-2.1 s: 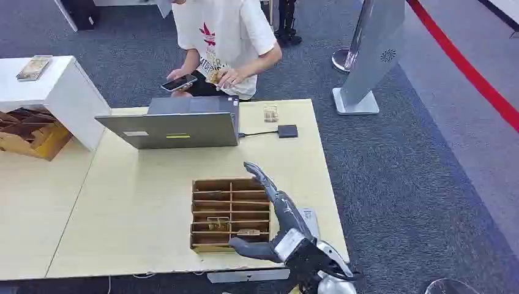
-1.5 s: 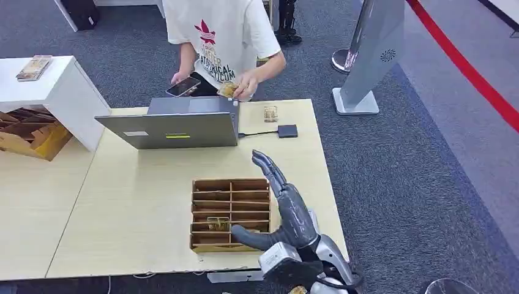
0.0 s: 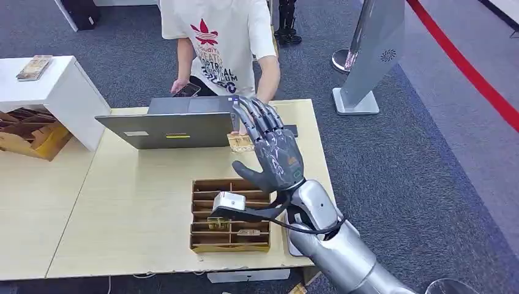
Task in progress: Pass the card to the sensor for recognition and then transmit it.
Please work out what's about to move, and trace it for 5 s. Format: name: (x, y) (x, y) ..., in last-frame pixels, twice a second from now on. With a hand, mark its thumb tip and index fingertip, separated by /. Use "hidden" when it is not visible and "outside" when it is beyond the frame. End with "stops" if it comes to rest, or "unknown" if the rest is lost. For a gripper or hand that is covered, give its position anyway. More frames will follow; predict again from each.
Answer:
large gold card: (243, 142) (240, 141) (251, 149) (250, 147) (248, 146) (249, 144) (249, 143) (251, 143) (252, 144) (255, 146) (258, 151)
small tan card: (271, 114) (271, 114) (271, 114) (271, 114) (271, 114) (271, 114) (271, 114) (271, 114) (271, 114) (271, 114) (267, 104)
robot hand: (234, 164)/(234, 105) (242, 149)/(238, 141) (243, 152)/(241, 145) (246, 152)/(243, 145) (248, 152)/(246, 145) (246, 157)/(249, 125) (245, 161)/(251, 109) (248, 155)/(250, 121) (252, 148)/(249, 133) (254, 145)/(250, 137) (261, 146)/(256, 138)
human hand on the right: (238, 133)/(248, 141) (235, 134)/(246, 141) (251, 141)/(259, 149) (248, 141)/(258, 148) (246, 140)/(257, 146) (246, 139)/(256, 145) (246, 138)/(257, 144) (249, 138)/(259, 146) (252, 138)/(261, 147) (256, 122)/(262, 132) (259, 100)/(264, 107)

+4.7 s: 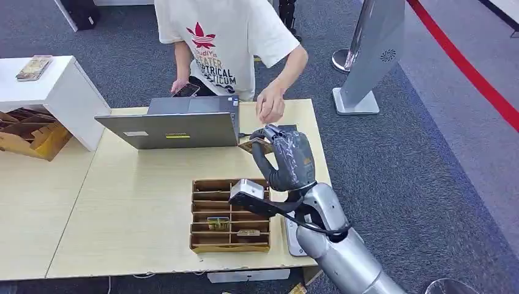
large gold card: (256, 147) (259, 153) (284, 171) (293, 189) (301, 206) (306, 219) (306, 225) stops
small tan card: (271, 114) (264, 97) (254, 184) hidden hidden hidden hidden hidden hidden hidden hidden
black smartphone: (186, 92) (186, 92) (187, 92) (184, 90) (182, 88) (178, 85) (173, 82) stops
robot hand: (255, 145)/(251, 136) (265, 147)/(260, 140) (293, 164)/(287, 158) (300, 183)/(295, 176) (308, 202)/(303, 195) (312, 216)/(308, 209) (312, 221)/(309, 214) stops
human hand on the left: (172, 91)/(182, 95) (173, 91)/(182, 95) (174, 90)/(182, 95) (171, 88)/(181, 94) (169, 85)/(179, 93) (165, 81)/(176, 91) (160, 77)/(171, 89) stops
human hand on the right: (258, 112)/(262, 121) (260, 92)/(265, 97) (252, 186)/(262, 190) (252, 158)/(260, 163) (252, 129)/(258, 137) (252, 112)/(256, 121) stops

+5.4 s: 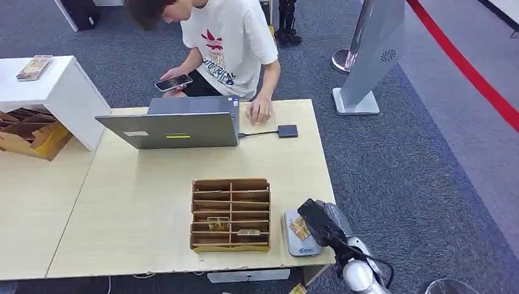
large gold card: (306, 227) (306, 227) (306, 227) (306, 227) (306, 227) (306, 227) (306, 227) (306, 227) (312, 206) (327, 177) (297, 140)
robot hand: (311, 223)/(308, 215) (311, 223)/(308, 215) (311, 223)/(308, 215) (311, 223)/(308, 215) (311, 223)/(308, 215) (311, 223)/(308, 215) (311, 223)/(308, 215) (311, 223)/(308, 215) (318, 203)/(314, 196) (337, 174)/(334, 167) (306, 135)/(302, 128)
human hand on the right: (248, 113)/(254, 122) (228, 93)/(228, 109) (236, 97)/(239, 109) (244, 102)/(250, 109) stops

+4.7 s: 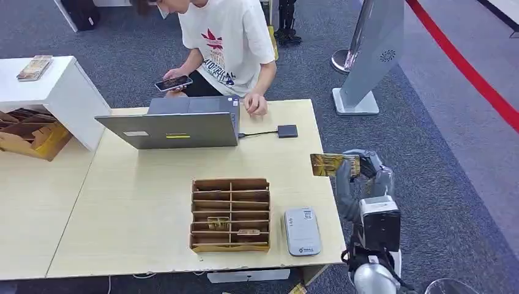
large gold card: (334, 165) (272, 124) (234, 93) (232, 82) (253, 95) (255, 100) stops
robot hand: (346, 162)/(343, 155) (280, 118)/(275, 109) (236, 89)/(231, 80) (229, 82)/(224, 69) (215, 122)/(207, 64) (212, 167)/(211, 126) (223, 188)/(221, 158) (234, 200)/(231, 175) (240, 204)/(237, 172) (253, 197)/(249, 173) (265, 198)/(263, 172)
human hand on the right: (246, 102)/(247, 111) (245, 101)/(247, 110) (243, 93)/(251, 106) (223, 90)/(232, 106) (253, 96)/(259, 110) (257, 100)/(262, 115) (255, 100)/(259, 116) (253, 100)/(259, 115) (251, 101)/(259, 114) (255, 100)/(260, 116) (256, 101)/(262, 117)

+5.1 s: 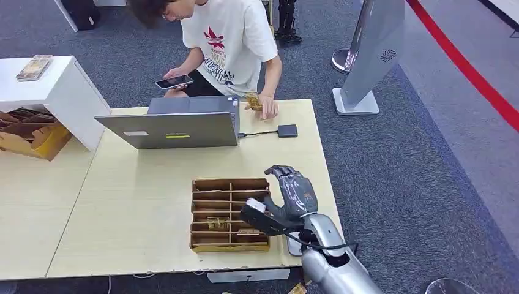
small tan card: hidden hidden hidden hidden hidden (255, 194) (257, 192) (263, 178) (266, 168) (265, 159) (241, 121)
robot hand: (267, 198)/(265, 172) (266, 201)/(265, 175) (265, 201)/(264, 174) (260, 203)/(259, 176) (255, 200)/(253, 182) (253, 194)/(251, 186) (254, 190)/(252, 183) (263, 176)/(261, 169) (269, 166)/(268, 159) (268, 158)/(267, 151) (241, 118)/(240, 110)

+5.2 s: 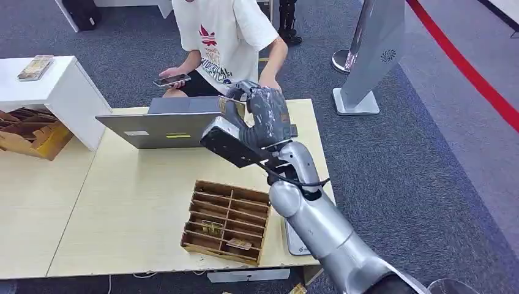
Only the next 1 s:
robot hand: (230, 102)/(229, 94) (232, 100)/(233, 87) (234, 98)/(237, 79)
human hand on the right: (256, 99)/(264, 112) (252, 99)/(259, 110) (247, 99)/(254, 108)

